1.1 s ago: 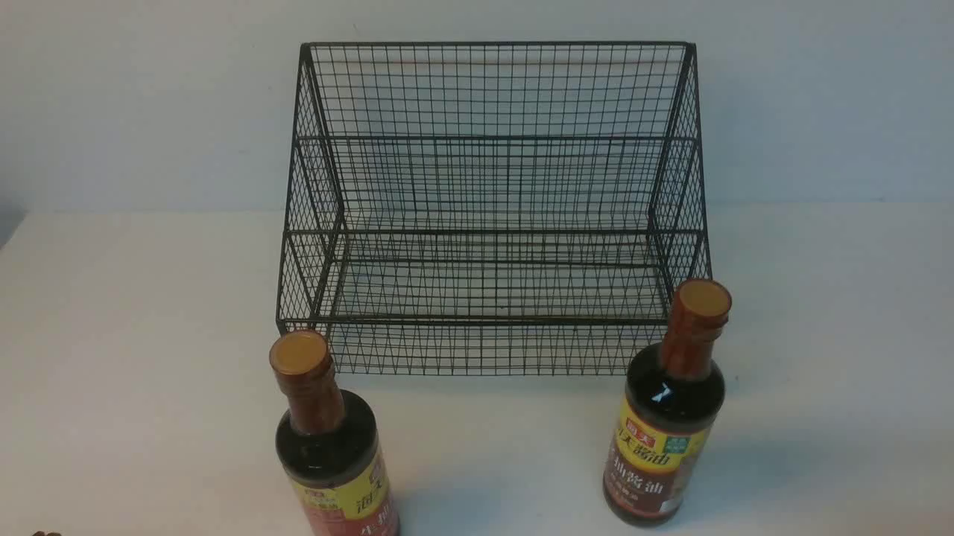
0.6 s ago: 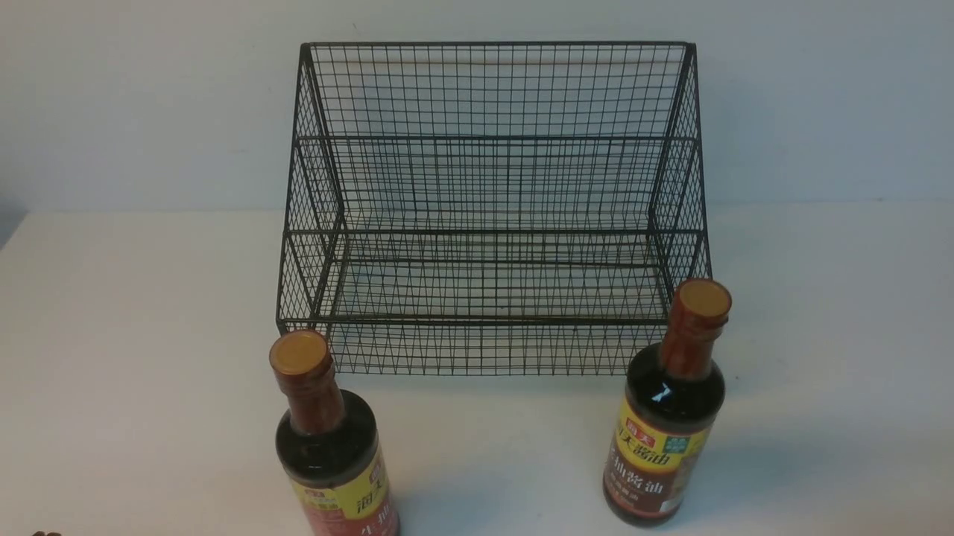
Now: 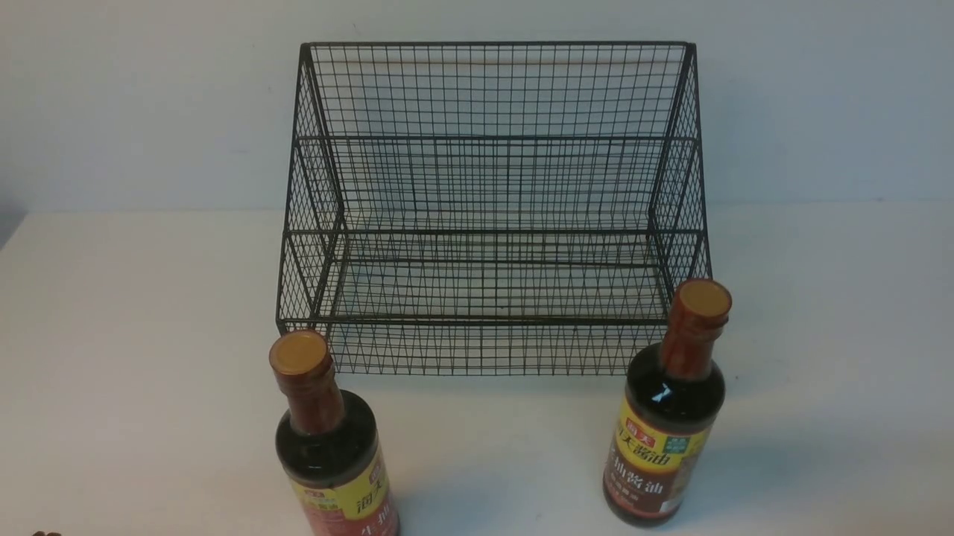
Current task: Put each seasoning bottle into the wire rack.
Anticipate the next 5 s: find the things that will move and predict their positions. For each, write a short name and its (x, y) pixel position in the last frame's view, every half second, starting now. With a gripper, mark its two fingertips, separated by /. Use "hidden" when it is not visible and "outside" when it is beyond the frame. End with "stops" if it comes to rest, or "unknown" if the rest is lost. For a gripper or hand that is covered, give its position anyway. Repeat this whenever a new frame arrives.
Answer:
soy sauce bottle with brown and yellow label: (666, 412) (666, 412) (666, 412) (666, 412) (664, 414) (660, 418) (658, 278) (656, 103) (658, 135) (660, 188) (660, 195)
robot's right gripper: outside outside outside (834, 326)/(867, 311) (667, 314)/(711, 277) (667, 340)/(691, 315) (697, 214)/(717, 184) outside (630, 1)/outside (661, 106)/(692, 90) (669, 106)/(701, 94)

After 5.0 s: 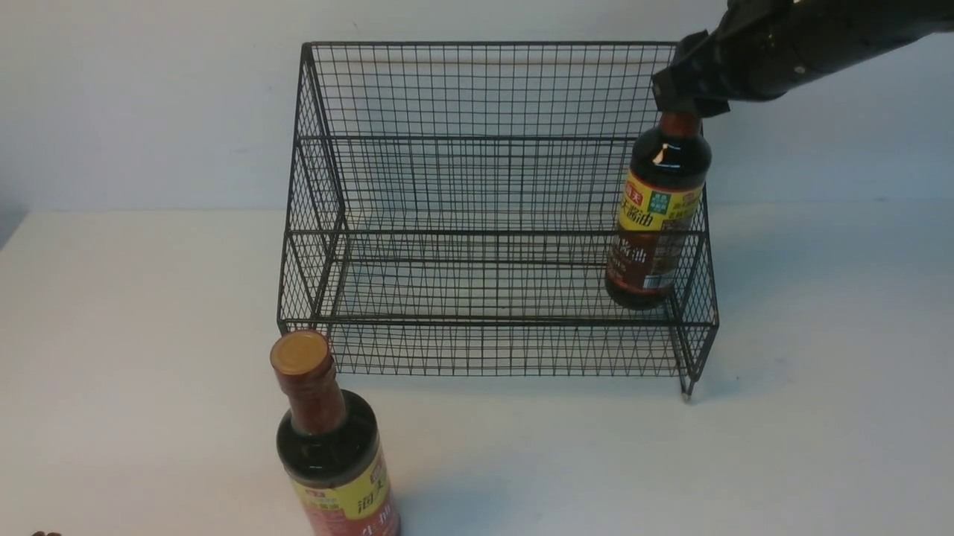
soy sauce bottle with brown and yellow label: (660, 195) (646, 195) (628, 197) stops
robot's right gripper: (669, 106)/(701, 94) (689, 121)/(752, 93) (866, 68)/(935, 33) outside outside (949, 480)/(949, 480) outside outside outside stops

